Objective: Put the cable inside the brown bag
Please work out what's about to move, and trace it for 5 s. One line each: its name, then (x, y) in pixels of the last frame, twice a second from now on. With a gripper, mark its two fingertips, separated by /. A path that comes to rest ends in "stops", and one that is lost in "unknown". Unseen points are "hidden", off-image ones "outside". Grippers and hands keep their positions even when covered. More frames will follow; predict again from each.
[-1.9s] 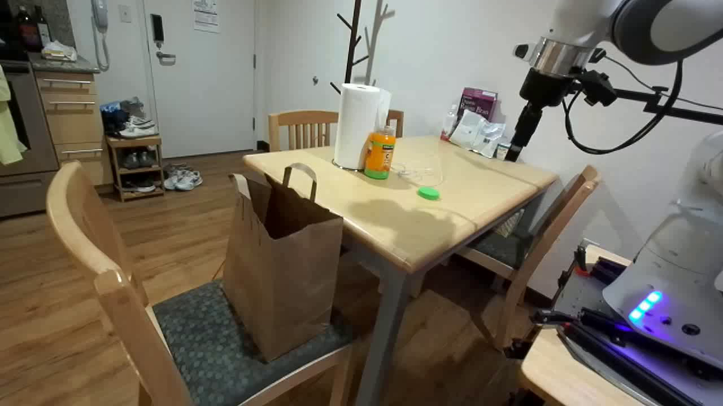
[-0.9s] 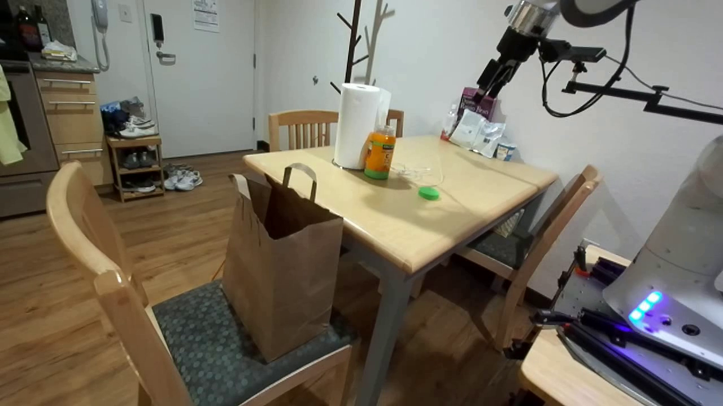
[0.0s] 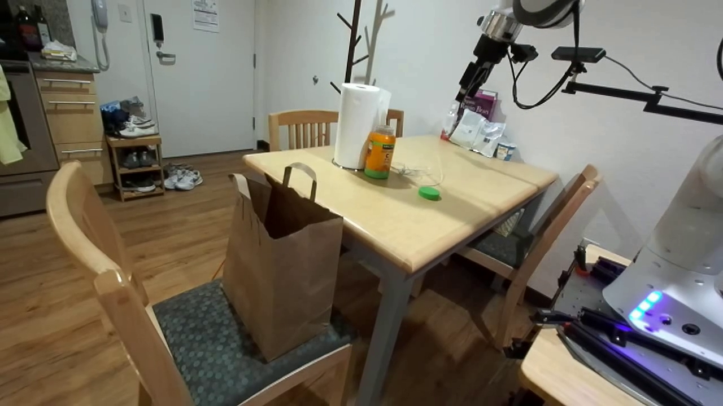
gripper: (470, 98)/(459, 102) (458, 121)/(454, 123) (454, 130)/(453, 133) (444, 138)/(444, 144) (427, 151)/(427, 159) (419, 159)/(419, 168) (410, 152)/(416, 164) (410, 166)/(417, 176) (411, 169)/(420, 178) (404, 166)/(415, 176) (407, 173)/(417, 180)

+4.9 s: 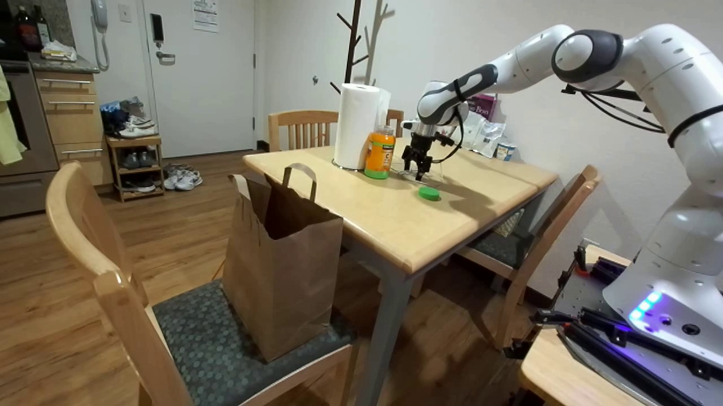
white cable: (418, 175) (417, 175) (415, 174) (412, 154) (409, 135) (407, 115) (404, 79) (397, 51) (382, 43) (352, 50) (322, 58)
gripper: (407, 173)/(418, 181) (407, 171)/(412, 175) (408, 172)/(409, 172) (408, 154)/(408, 155) (409, 119)/(409, 119) (413, 85)/(413, 85) (415, 43)/(415, 44) (411, 6)/(411, 7) outside outside outside

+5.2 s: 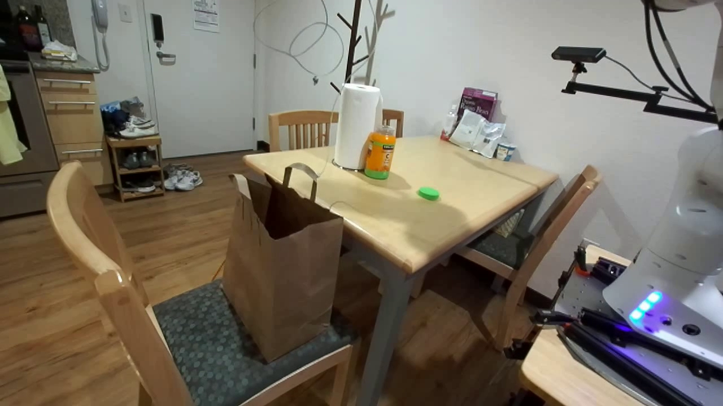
white cable: (310, 61) (303, 61) (298, 61) (310, 61) (303, 60) (292, 51) (273, 44) (248, 40) (229, 41) (224, 50) (218, 60)

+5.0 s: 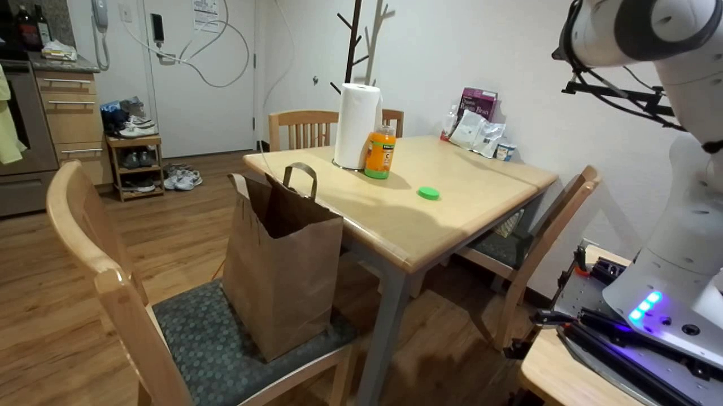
white cable: (218, 60) (228, 76) (210, 65) (204, 60) (206, 57) (194, 63) (182, 65) (174, 58) (186, 53) (207, 51) (226, 54)

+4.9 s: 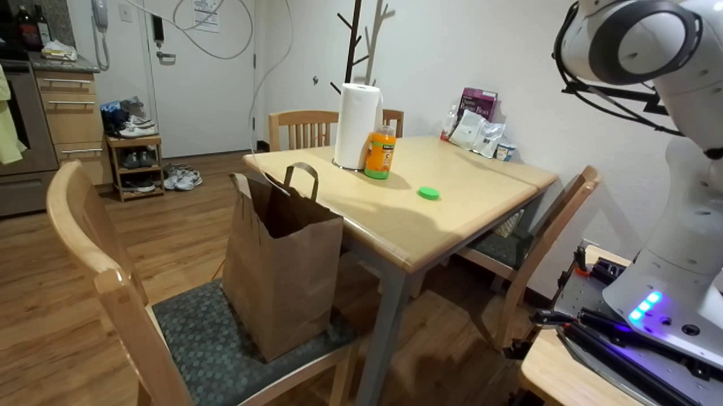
white cable: (226, 51) (223, 79) (215, 111) (219, 126) (218, 140) (216, 145) (228, 153) (239, 148) (249, 137) (259, 126) (267, 161)
gripper: outside outside (237, 49)/(237, 50) (237, 70)/(237, 71) (247, 81)/(248, 82) (246, 83)/(247, 84) (255, 87)/(256, 87) (268, 74)/(270, 75) (265, 61)/(267, 62) (293, 43)/(294, 44) (331, 85)/(332, 85)

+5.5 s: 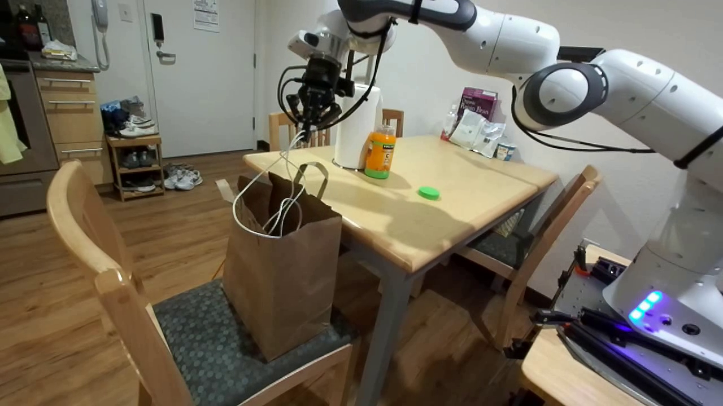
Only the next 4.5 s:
white cable: (276, 203) (277, 205) (282, 208) (283, 216) (289, 224) (301, 231) stops
gripper: (304, 142)/(305, 142) (287, 142)/(288, 142) (299, 147)/(300, 147) (296, 171)/(297, 171) (301, 194)/(302, 194) (342, 207)/(343, 207) (343, 211)/(344, 211) (324, 214)/(325, 214) (325, 216)/(327, 216) (320, 217)/(334, 215)

